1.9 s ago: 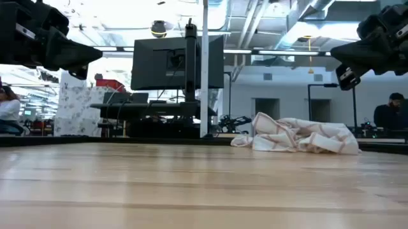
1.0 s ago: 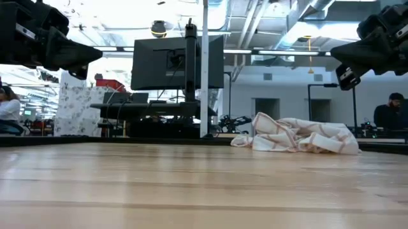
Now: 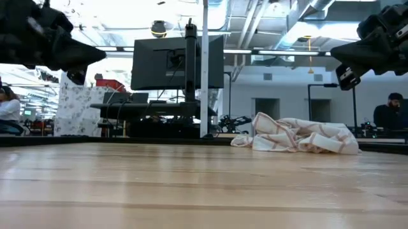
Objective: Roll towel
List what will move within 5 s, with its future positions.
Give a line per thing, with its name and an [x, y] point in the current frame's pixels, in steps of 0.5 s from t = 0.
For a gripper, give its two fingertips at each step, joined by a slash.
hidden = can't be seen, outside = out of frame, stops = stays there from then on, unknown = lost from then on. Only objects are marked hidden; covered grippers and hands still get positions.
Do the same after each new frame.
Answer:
white towel with red checks: [298, 135] [298, 135] [298, 135] [298, 135] [298, 135] [298, 135] [298, 135] [277, 132] [195, 118] [168, 129] [152, 135]
robot's left gripper: [105, 55]/[104, 55] [110, 58]/[110, 58] [111, 60]/[111, 59] [111, 60]/[111, 60] [111, 61]/[111, 61] [111, 61]/[111, 61] [111, 61]/[111, 61] [111, 56]/[111, 56] [111, 53]/[111, 52] [114, 33]/[112, 26] [165, 73]/[165, 69]
robot's right gripper: [331, 55]/[331, 55] [332, 18]/[332, 18] [294, 41]/[294, 41] [274, 112]/[274, 112] [264, 125]/[270, 126] [255, 104]/[260, 105] [269, 127]/[273, 126] [226, 88]/[226, 89] [172, 23]/[172, 23] [186, 22]/[189, 32] [208, 82]/[209, 87]

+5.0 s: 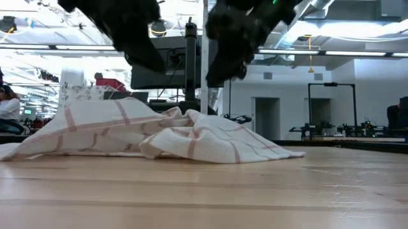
white towel with red checks: [152, 135] [152, 139] [166, 141] [166, 140] [166, 139] [166, 139] [175, 142] [184, 142] [182, 142] [182, 143] [186, 145]
robot's left gripper: [165, 73]/[165, 69] [142, 150]/[143, 150] [112, 163]/[113, 164] [108, 163]/[108, 164] [123, 142]/[125, 140] [124, 141]/[127, 139] [108, 162]/[111, 162] [105, 161]/[107, 161] [169, 76]/[170, 70] [187, 133]/[190, 130] [197, 130]/[201, 129]
robot's right gripper: [208, 82]/[209, 87] [195, 127]/[198, 130] [260, 135]/[260, 135] [290, 103]/[291, 103] [208, 81]/[211, 87] [194, 130]/[198, 133] [245, 143]/[248, 143] [278, 116]/[281, 115] [251, 80]/[253, 84] [258, 131]/[263, 135] [251, 163]/[258, 167]

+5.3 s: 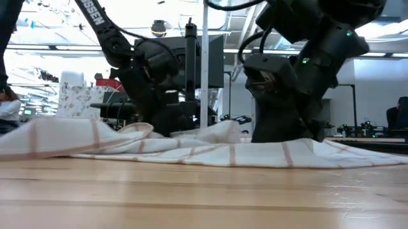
white towel with red checks: [191, 147] [195, 148] [201, 148] [201, 148] [190, 151] [180, 154] [169, 157] [173, 162] [188, 170] [189, 171] [191, 169]
robot's left gripper: [166, 144]/[170, 145] [132, 121]/[135, 123] [140, 97]/[142, 95] [96, 153]/[100, 152] [69, 160]/[75, 152] [110, 81]/[115, 64] [132, 136]/[133, 132] [112, 161]/[109, 161] [122, 138]/[120, 136] [76, 155]/[71, 151] [78, 164]/[78, 158]
robot's right gripper: [264, 169]/[271, 173] [296, 179]/[302, 182] [263, 118]/[268, 123] [270, 153]/[275, 153] [257, 145]/[260, 145] [252, 93]/[254, 97] [246, 103]/[254, 116] [330, 186]/[341, 200] [324, 95]/[332, 108] [313, 122]/[319, 122] [281, 156]/[284, 155]

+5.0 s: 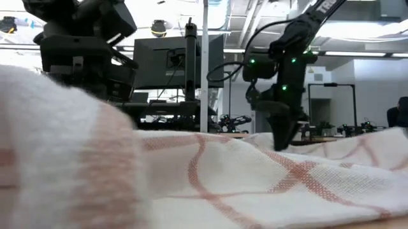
white towel with red checks: [191, 169] [204, 159] [204, 162] [204, 162] [204, 161] [204, 160] [204, 158] [204, 163] [204, 171] [204, 176] [205, 176]
robot's left gripper: [78, 164]/[78, 158] [106, 164]/[113, 150] [150, 95]/[152, 82] [173, 129]/[177, 126] [184, 134]/[188, 132] [161, 144]/[165, 145] [159, 143]/[164, 142] [127, 115]/[129, 113] [76, 119]/[76, 114] [132, 111]/[133, 107] [138, 155]/[141, 153]
robot's right gripper: [281, 156]/[284, 155] [240, 146]/[243, 147] [240, 87]/[244, 91] [298, 103]/[306, 113] [349, 154]/[365, 165] [388, 154]/[405, 169] [371, 126]/[385, 140] [287, 150]/[299, 158] outside [367, 118]/[373, 122] [327, 157]/[332, 155]

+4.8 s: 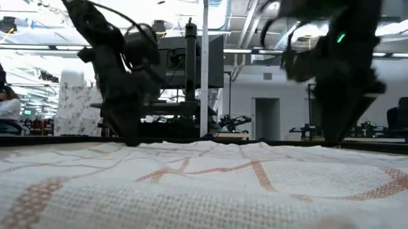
robot's left gripper: [135, 148]/[137, 146] [128, 155]/[132, 154] [114, 155]/[119, 154] [122, 123]/[125, 121] [154, 47]/[153, 35] outside outside outside outside outside outside
robot's right gripper: [332, 142]/[338, 142] [294, 157]/[298, 156] [288, 156]/[291, 157] [302, 123]/[305, 127] outside/[318, 14] outside outside outside outside outside outside

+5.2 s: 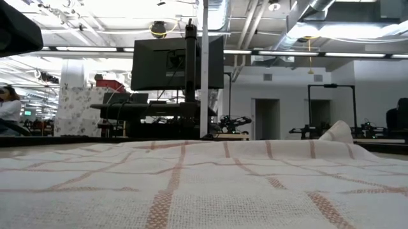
white towel with red checks: [207, 176] [207, 176] [206, 134] [204, 92] [204, 97] [204, 101] [207, 111] [211, 123] [214, 134] [214, 144] [214, 148]
robot's left gripper: outside outside outside outside outside outside [100, 30]/[100, 30] [124, 82]/[124, 82] [141, 90]/[141, 90] [144, 117]/[144, 117] [142, 124]/[142, 124]
robot's right gripper: outside outside outside outside outside outside [378, 39]/[378, 39] [324, 86]/[324, 86] [311, 106]/[311, 106] [306, 122]/[306, 122] [299, 140]/[299, 140]

